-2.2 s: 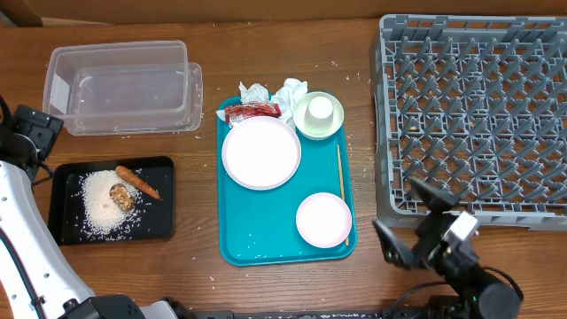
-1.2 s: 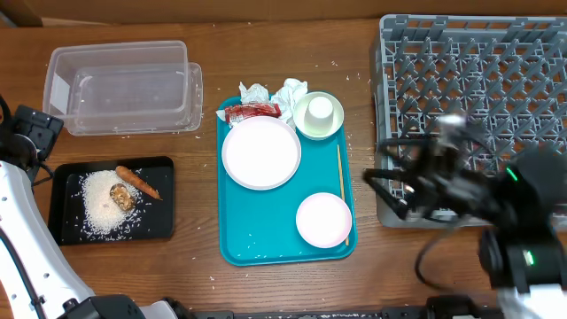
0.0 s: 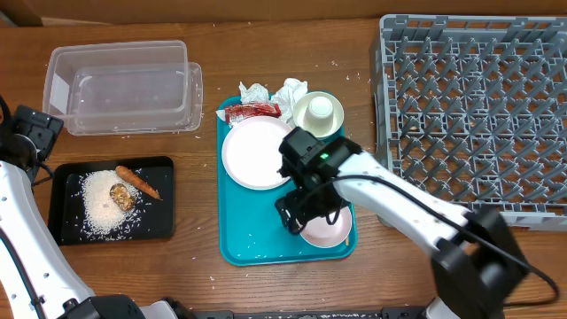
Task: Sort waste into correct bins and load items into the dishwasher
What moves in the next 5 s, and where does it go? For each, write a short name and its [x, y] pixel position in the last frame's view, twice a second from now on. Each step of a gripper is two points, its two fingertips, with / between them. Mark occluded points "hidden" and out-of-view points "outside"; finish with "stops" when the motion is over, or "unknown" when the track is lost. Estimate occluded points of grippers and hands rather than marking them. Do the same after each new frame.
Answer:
small pink bowl: [324, 221] [324, 221] [324, 220] [322, 202] [375, 125] [485, 45] [514, 35] [482, 41] [480, 62] [482, 74] [482, 74]
robot's right gripper: [288, 228]/[322, 212] [286, 240]/[314, 226] [299, 233]/[309, 229] [294, 217]/[294, 217] [348, 91]/[348, 91] [513, 34]/[513, 34] [507, 21]/[507, 21] [481, 39]/[481, 39] [513, 46]/[512, 48] [531, 49]/[531, 52] [438, 36]/[470, 55]

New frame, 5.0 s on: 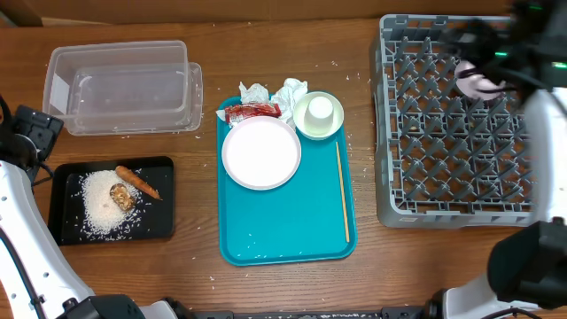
white cup: [319, 112] [319, 112] [319, 112] [319, 112] [319, 112] [319, 112] [322, 103] [406, 70] [533, 75] [554, 106] [547, 114]
robot's right gripper: [438, 36]/[470, 55] [315, 79]/[355, 81] [300, 109]/[337, 110] [303, 111]/[337, 112] [303, 108]/[336, 110] [307, 110]/[336, 111] [310, 108]/[335, 108] [398, 27]/[425, 37] outside outside [550, 72]/[557, 79]

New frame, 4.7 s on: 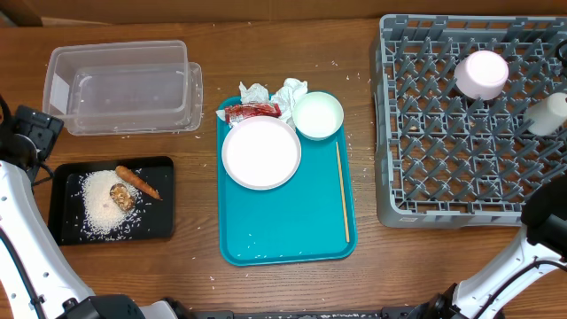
white bowl: [318, 116] [318, 116] [318, 116] [318, 116] [318, 116] [321, 104] [392, 72] [448, 68] [447, 86] [467, 97] [455, 91]
robot's right gripper: [558, 74]/outside [529, 70]/[530, 71] [347, 65]/[368, 67] [290, 115]/[309, 111] [290, 125]/[305, 122] [298, 117]/[298, 117] [367, 50]/[367, 50] [474, 46]/[474, 46] [446, 71]/[446, 71] [483, 78]/[483, 78] [467, 67]/[467, 67]

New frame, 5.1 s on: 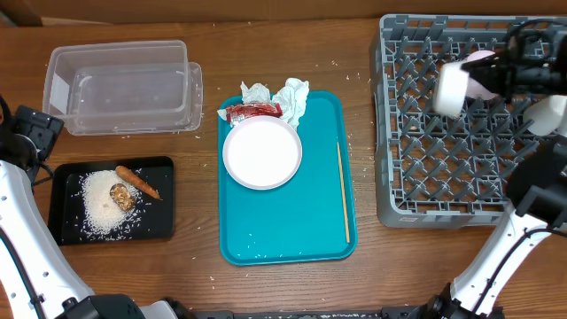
white bowl: [451, 90] [466, 107] [466, 126] [470, 128] [470, 128] [470, 128] [470, 134] stops
robot's right gripper: [458, 72]/[458, 72] [482, 85]/[482, 86] [505, 88]/[506, 94] [532, 70]/[536, 75] [448, 89]/[448, 89] [467, 104]/[467, 104] [489, 120]/[489, 120] [459, 88]/[476, 98] [314, 86]/[349, 85] [300, 135]/[316, 132] [291, 154]/[306, 150]

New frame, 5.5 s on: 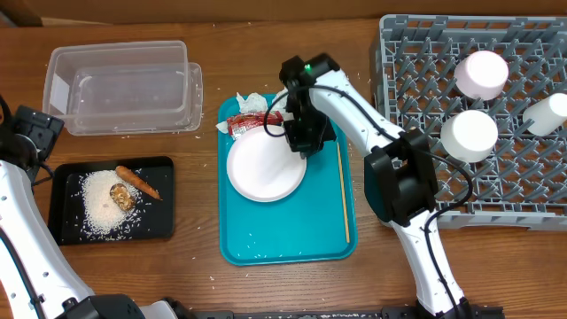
pink plate: [267, 163] [322, 115] [389, 64] [447, 28] [438, 33] [437, 40] [435, 43] [433, 47] stops
robot's right gripper: [305, 158]/[305, 158] [338, 126]/[338, 126] [441, 63]/[441, 63] [496, 42]/[496, 42] [484, 48]/[484, 48] [482, 52]/[482, 52] [458, 51]/[465, 52] [409, 60]/[444, 66] [342, 31]/[386, 37] [281, 90]/[316, 91] [302, 126]/[341, 126]

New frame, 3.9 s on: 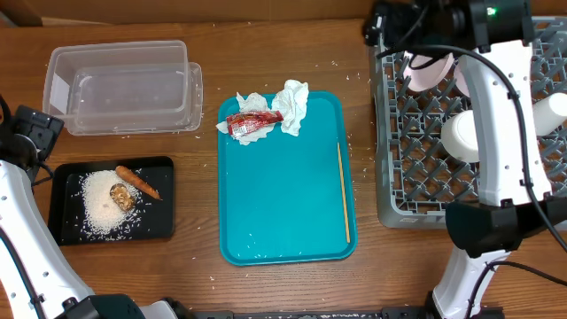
wooden chopstick: [343, 192] [343, 192] [343, 192] [343, 192] [343, 192] [343, 192] [343, 192] [341, 193] [330, 195] [332, 175] [368, 126]
robot's right gripper: [357, 31]/[402, 39] [286, 77]/[322, 79] [293, 118]/[331, 118] [312, 149]/[352, 147] [301, 173]/[340, 168] [303, 172]/[342, 167] [305, 173]/[344, 167] [304, 177]/[342, 172] [319, 176]/[327, 175] [324, 171]/[325, 171] [377, 85]/[377, 85]

